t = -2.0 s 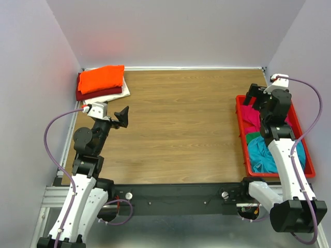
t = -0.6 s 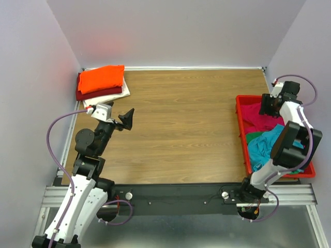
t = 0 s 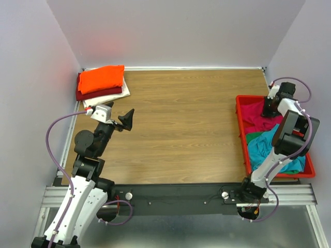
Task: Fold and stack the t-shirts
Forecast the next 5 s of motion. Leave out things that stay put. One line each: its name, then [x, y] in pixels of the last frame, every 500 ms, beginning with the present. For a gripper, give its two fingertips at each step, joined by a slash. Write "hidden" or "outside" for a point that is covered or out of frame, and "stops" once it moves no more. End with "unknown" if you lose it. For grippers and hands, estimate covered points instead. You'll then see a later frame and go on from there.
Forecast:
pink t-shirt: [264, 118] [260, 105] [250, 80] [209, 105] [187, 131] [187, 145] [187, 145] [187, 145] [188, 140] [190, 134] [191, 120]
robot's left gripper: [114, 102]/[133, 108] [114, 102]/[133, 108] [114, 102]/[133, 108] [114, 102]/[133, 108] [114, 102]/[133, 109] [131, 106]/[147, 115] [152, 111]/[164, 120] [168, 115]/[178, 122] [169, 120]/[179, 127] [174, 127]/[174, 127] [171, 72]/[171, 72]
robot's right gripper: [263, 115]/[263, 115] [266, 99]/[266, 99] [261, 67]/[261, 67] [219, 71]/[219, 71] [190, 125]/[193, 117] [203, 134]/[210, 121] [208, 134]/[216, 123] [207, 135]/[215, 127] [206, 137]/[211, 134] [205, 130]/[205, 130] [212, 71]/[212, 71]

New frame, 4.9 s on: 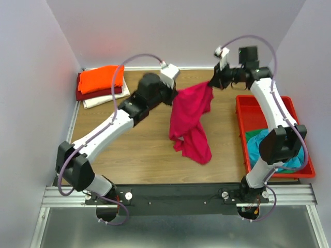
pink t-shirt: [191, 121] [190, 117] [189, 101] [195, 86] [190, 90] [177, 95] [190, 120] [198, 142] stops
robot's left gripper: [177, 93]/[177, 93] [161, 91]/[161, 91] [171, 63]/[171, 63] [163, 46]/[163, 46] [162, 56]/[162, 56] [148, 36]/[148, 36] [177, 140]/[182, 148] [155, 107]/[167, 112] [158, 93]/[168, 97] [176, 97]/[186, 101] [175, 101]/[183, 105]
robot's right gripper: [207, 85]/[207, 85] [216, 97]/[216, 97] [219, 63]/[219, 63] [236, 48]/[236, 48] [228, 56]/[228, 56] [218, 47]/[218, 47] [222, 126]/[234, 114] [208, 129]/[216, 119] [194, 109]/[203, 100] [207, 116]/[216, 108] [209, 117]/[219, 110]

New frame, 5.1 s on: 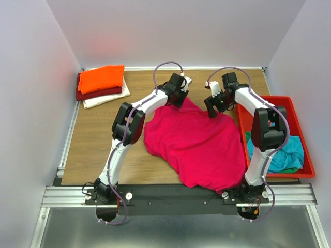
pink t-shirt: [198, 142] [192, 143] [189, 143] [185, 106] [184, 88] [187, 123] [187, 123] [187, 123] [179, 126] [171, 130] [167, 135]
robot's left gripper: [176, 103]/[181, 105] [161, 105]/[161, 105] [156, 105]/[156, 105] [145, 47]/[145, 47] [141, 89]/[141, 89] [134, 115]/[144, 119] [159, 101]/[168, 103] [149, 111]/[156, 113] [132, 127]/[132, 127] [127, 135]/[127, 135] [115, 140]/[121, 134]
robot's right gripper: [209, 117]/[219, 110] [209, 117]/[219, 110] [213, 116]/[213, 116] [217, 54]/[217, 54] [224, 114]/[225, 112] [215, 136]/[224, 123] [211, 125]/[221, 116] [213, 130]/[222, 121] [213, 129]/[222, 120] [213, 129]/[222, 120] [210, 125]/[219, 117]

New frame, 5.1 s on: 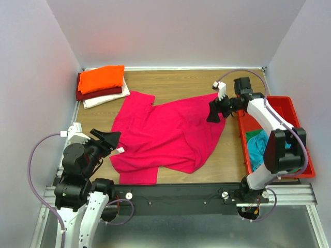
pink t-shirt: [166, 137] [166, 137] [166, 137] [166, 137] [167, 137] [168, 138] [174, 137] [173, 137] stops
robot's left gripper: [111, 138]/[119, 132] [121, 108]/[132, 106] [122, 95]/[132, 94] [123, 91]/[132, 90] [133, 101]/[141, 100] [150, 121]/[156, 121] [163, 125]/[170, 126] [136, 86]/[144, 85] [133, 98]/[139, 98] [134, 95]/[140, 96] [136, 89]/[142, 89]
robot's right gripper: [207, 120]/[216, 112] [209, 97]/[219, 93] [215, 96]/[223, 94] [217, 95]/[217, 95] [223, 102]/[223, 102] [226, 103]/[226, 103] [229, 93]/[229, 93] [229, 94]/[229, 94] [227, 95]/[227, 95] stops

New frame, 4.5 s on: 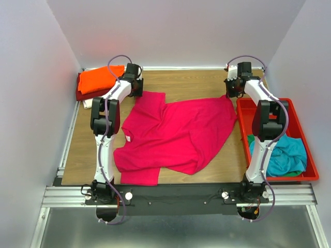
pink t-shirt: [171, 136] [171, 136] [171, 136] [171, 136] [171, 136] [170, 134] [167, 125] [169, 96] [172, 88] [174, 122] [175, 157]
robot's left gripper: [134, 96]/[140, 96] [135, 89]/[142, 89] [137, 93]/[143, 93] [135, 90]/[142, 90] [136, 91]/[142, 91] [139, 92]/[139, 92] [129, 76]/[129, 76] [96, 46]/[96, 46] outside [49, 72]/[49, 72] [112, 90]/[112, 90]
robot's right gripper: [227, 96]/[227, 96] [226, 96]/[226, 96] [226, 96]/[226, 96] [226, 97]/[226, 97] [226, 97]/[226, 97] [225, 98]/[225, 98] [227, 82]/[227, 82] [251, 44]/[251, 44] [313, 38]/[313, 38] [264, 48]/[264, 48] [208, 87]/[208, 87]

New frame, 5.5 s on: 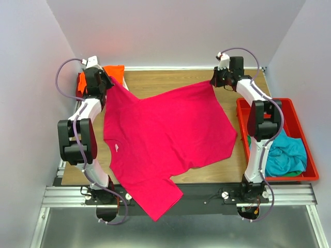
pink t-shirt: [163, 141] [163, 139] [165, 142] [165, 142] [167, 145] [169, 147] [171, 149] stops
robot's left gripper: [109, 78]/[109, 78] [105, 76]/[105, 76] [109, 80]/[109, 80] [109, 87]/[109, 87] [111, 100]/[111, 100] [113, 105]/[113, 105] [116, 113]/[116, 113] [121, 122]/[123, 121] [122, 126]/[128, 123] [134, 121]/[141, 120] [133, 127]/[138, 126]
robot's right gripper: [210, 82]/[210, 82] [211, 79]/[211, 79] [213, 82]/[213, 82] [216, 87]/[216, 87] [220, 88]/[220, 88] [220, 88]/[220, 88] [220, 90]/[220, 90] [222, 92]/[223, 91] [220, 86]/[233, 82] [212, 105]/[221, 99] [212, 110]/[220, 103]

